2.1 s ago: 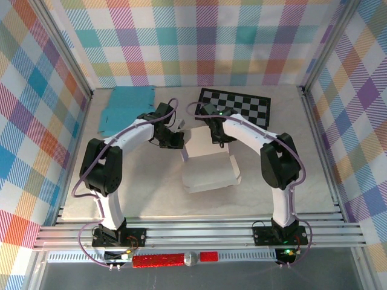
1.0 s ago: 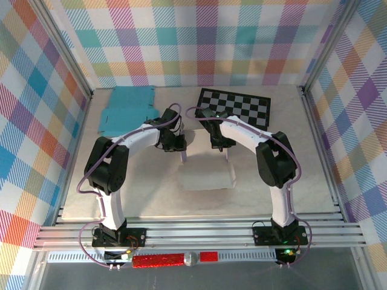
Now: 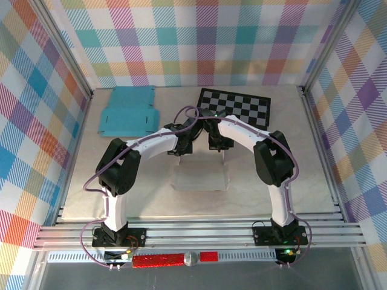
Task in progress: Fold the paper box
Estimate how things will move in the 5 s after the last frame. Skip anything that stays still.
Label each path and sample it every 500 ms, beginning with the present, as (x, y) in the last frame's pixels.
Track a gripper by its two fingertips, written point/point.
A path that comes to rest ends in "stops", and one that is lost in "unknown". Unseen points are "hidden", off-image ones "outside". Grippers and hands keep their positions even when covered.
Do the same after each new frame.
lavender paper box: (201, 161) (201, 161) (201, 161) (201, 161) (201, 160) (199, 159) (196, 159) (193, 159) (191, 159) (196, 159) (201, 158)
robot's left gripper: (178, 149)/(178, 149) (174, 150)/(179, 150) (176, 148)/(180, 148) (179, 148)/(179, 148) (176, 144)/(188, 143) (157, 134)/(168, 131) (135, 153)/(143, 149) (154, 165)/(159, 162) (164, 160)/(168, 157) (168, 149)/(172, 147) (178, 140)/(181, 138)
robot's right gripper: (225, 147)/(225, 147) (224, 147)/(225, 147) (225, 147)/(225, 147) (224, 148)/(225, 148) (226, 149)/(226, 149) (227, 159)/(227, 159) (220, 171)/(220, 171) (210, 178)/(210, 178) (203, 175)/(208, 184) (197, 143)/(206, 152) (185, 128)/(196, 134)

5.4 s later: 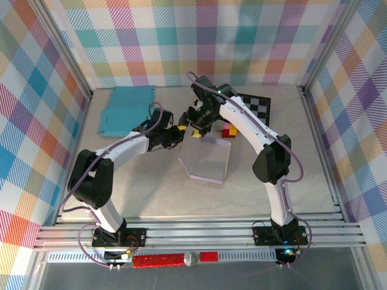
lavender paper box: (205, 157) (207, 157) (206, 160) (206, 158) (207, 153) (207, 148) stops
robot's left gripper: (183, 140)/(186, 138) (184, 140)/(187, 138) (174, 142)/(183, 138) (157, 139)/(168, 136) (159, 143)/(170, 141) (165, 141)/(176, 140) (168, 131)/(180, 130) (171, 134)/(181, 133) (175, 135)/(182, 134) (178, 135)/(183, 134) (180, 134)/(182, 134)
robot's right gripper: (182, 129)/(192, 134) (188, 129)/(196, 133) (195, 130)/(195, 131) (208, 123)/(208, 123) (214, 122)/(214, 124) (223, 105)/(228, 116) (240, 107)/(249, 111) (232, 121)/(239, 121) (227, 126)/(234, 126) (228, 126)/(233, 126) (227, 126)/(230, 126)

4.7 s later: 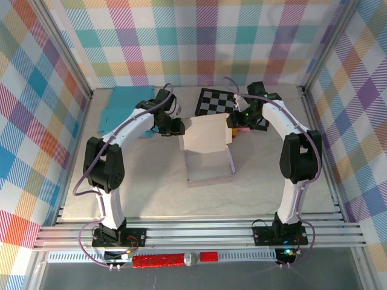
lavender paper box: (207, 148) (207, 147) (209, 145) (206, 142) (197, 135) (190, 136) (191, 141) (192, 145) (192, 149) stops
robot's left gripper: (179, 134)/(183, 134) (181, 134)/(182, 134) (182, 134)/(183, 134) (180, 130)/(180, 130) (170, 122)/(170, 122) (167, 121)/(167, 121) (166, 127)/(166, 127) (167, 134)/(167, 134) (169, 140)/(169, 140) stops
robot's right gripper: (227, 126)/(232, 126) (227, 126)/(230, 126) (226, 124)/(229, 123) (225, 122)/(225, 122) (214, 117)/(214, 117) (210, 119)/(210, 119) (207, 123)/(207, 123) (209, 129)/(209, 129) (207, 137)/(213, 137) (203, 146)/(216, 149) (218, 118)/(231, 127)

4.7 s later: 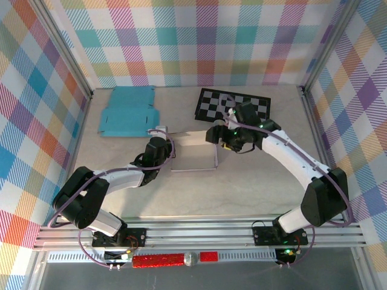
robot's left gripper: (169, 139)/(169, 139) (169, 139)/(169, 139) (171, 140)/(171, 140) (172, 140)/(172, 140) (172, 147)/(174, 147) (168, 155)/(177, 155) (164, 160)/(178, 158) (142, 124)/(153, 117) (166, 138)/(174, 133) (168, 151)/(174, 149) (167, 154)/(174, 151)
robot's right gripper: (207, 140)/(221, 145) (220, 115)/(230, 125) (212, 133)/(218, 141) (211, 136)/(215, 142) (212, 146)/(216, 149) (211, 152)/(215, 154) (212, 151)/(215, 154) (212, 151)/(216, 154) (213, 151)/(216, 154) (213, 153)/(216, 155) (214, 152)/(221, 156)

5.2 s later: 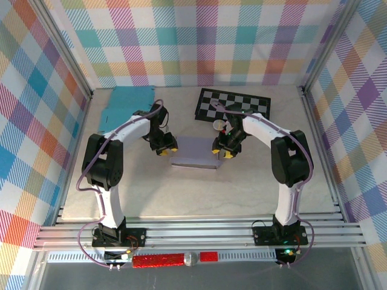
lavender paper box: (195, 152) (196, 152) (196, 151) (203, 162) (201, 159) (201, 158) (201, 157) (200, 156) (198, 155) (195, 154) (192, 153)
robot's left gripper: (168, 154)/(175, 151) (172, 154)/(176, 152) (174, 153)/(177, 151) (178, 167)/(180, 166) (176, 158)/(183, 155) (174, 155)/(181, 153) (177, 156)/(181, 154) (178, 155)/(180, 155) (174, 156)/(175, 155) (172, 156)/(174, 156) (169, 156)/(170, 156)
robot's right gripper: (215, 153)/(224, 156) (214, 154)/(219, 156) (214, 154)/(217, 156) (220, 161)/(222, 161) (219, 160)/(222, 161) (218, 159)/(222, 160) (218, 154)/(228, 158) (213, 147)/(222, 153) (210, 148)/(219, 155) (211, 149)/(221, 156) (205, 146)/(214, 153)

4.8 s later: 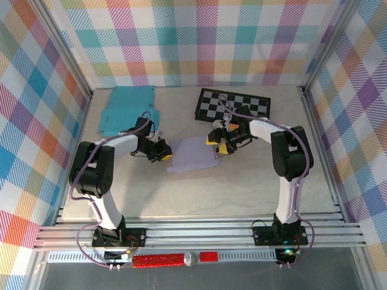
lavender paper box: (192, 153) (191, 153) (191, 152) (191, 151) (192, 149) (198, 153) (206, 157) (213, 162) stops
robot's left gripper: (170, 156)/(171, 156) (168, 157)/(169, 156) (168, 157)/(169, 156) (166, 157)/(170, 154) (171, 156)/(175, 152) (173, 137)/(181, 137) (197, 154)/(201, 165) (196, 156)/(198, 172) (199, 159)/(200, 174) (201, 158)/(203, 170) (202, 158)/(203, 166)
robot's right gripper: (206, 144)/(215, 151) (209, 148)/(219, 155) (202, 146)/(210, 153) (196, 147)/(202, 154) (197, 146)/(202, 151) (204, 147)/(206, 152) (217, 153)/(219, 159) (220, 160)/(221, 167) (222, 164)/(224, 171) (233, 155)/(236, 170) (251, 141)/(255, 152)

